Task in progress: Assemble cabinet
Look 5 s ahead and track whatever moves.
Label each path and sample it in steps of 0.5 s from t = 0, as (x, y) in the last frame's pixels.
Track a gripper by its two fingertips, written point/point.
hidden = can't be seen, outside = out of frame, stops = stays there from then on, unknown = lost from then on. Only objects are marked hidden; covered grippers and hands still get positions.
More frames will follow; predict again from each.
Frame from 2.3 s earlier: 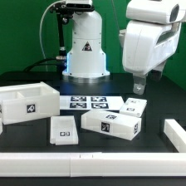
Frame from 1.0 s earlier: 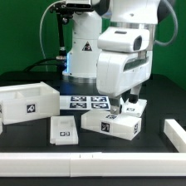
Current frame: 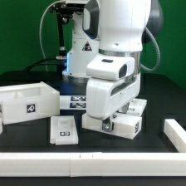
white rectangular cabinet top block: (112, 124) (112, 113) (110, 104) (99, 99) (95, 103) (91, 106) stops
gripper: (110, 130)/(120, 121) (108, 110)/(119, 103) (108, 109)/(119, 102) (96, 103)/(108, 96) (88, 106)/(101, 100) (85, 110)/(98, 104) (79, 99)/(98, 90) (76, 95)/(96, 86) (69, 79)/(94, 75) (46, 82)/(74, 77) (39, 98)/(67, 92)

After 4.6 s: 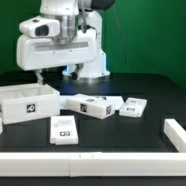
white open cabinet body: (28, 103) (28, 103) (27, 103) (27, 103) (27, 103) (23, 101) (36, 81) (57, 76) (82, 84) (113, 92) (121, 101)
gripper: (43, 84)/(71, 80) (38, 99)/(66, 92) (49, 96)/(57, 95) (48, 98)/(51, 97) (48, 98)/(51, 97) (42, 94)/(46, 93) (60, 78)/(64, 78) (74, 77)/(78, 77) (89, 87)/(91, 88) (110, 95)/(111, 97) (120, 109)/(121, 110)

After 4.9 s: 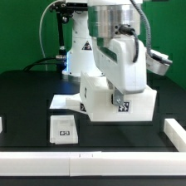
white open cabinet body: (117, 98) (135, 113) (141, 127) (145, 135) (147, 136) stops
gripper: (116, 103)/(117, 104) (135, 118)/(137, 120) (140, 132)/(142, 134) (146, 145)/(148, 148) (147, 146)/(148, 149) (144, 142)/(151, 153) (140, 116)/(155, 132) (130, 110)/(150, 125) (121, 105)/(141, 118) (99, 103)/(118, 113) (92, 105)/(109, 115)

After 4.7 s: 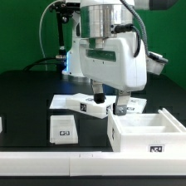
white cabinet door with handle: (64, 130) (64, 130) (64, 130) (64, 130) (67, 133) (66, 130) (58, 118) (50, 106) (61, 97) (101, 91) (114, 89)
gripper: (100, 104)/(118, 113) (77, 105)/(88, 115) (70, 110)/(81, 120) (59, 121)/(70, 134) (62, 124)/(66, 130) (61, 126)/(62, 127) (47, 114)/(49, 114) (48, 100)/(51, 100) (62, 90)/(66, 90) (105, 88)/(107, 88) (110, 85)/(111, 85)

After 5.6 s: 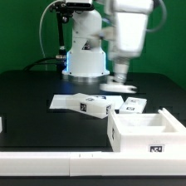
white cabinet door with handle: (118, 87) (129, 92) (138, 96) (138, 94) (139, 94) (138, 97) (140, 97) (142, 97) (142, 99) (143, 98) (144, 99)
gripper: (117, 81)/(117, 81) (130, 87)/(129, 86) (142, 90)/(141, 90) (145, 88)/(145, 87) (146, 90)/(145, 89) (143, 92)/(143, 91) (145, 92)/(144, 91) (147, 94)/(146, 93) (147, 95)/(146, 94) (148, 93)/(148, 92) (149, 94)/(148, 93)

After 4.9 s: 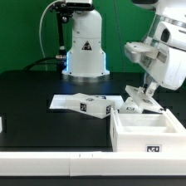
white cabinet door with handle: (144, 99) (144, 99) (146, 102) (150, 109) (152, 112) (155, 117) (157, 121) stops
gripper: (149, 94)/(148, 93) (150, 95)/(149, 94) (150, 95)/(149, 94) (155, 104)/(154, 103) (157, 107)/(156, 105) (163, 114)/(162, 113) (163, 116)/(161, 115) (165, 119)/(159, 111) (157, 100)/(148, 87) (148, 95)/(144, 83) (143, 94)/(144, 83)

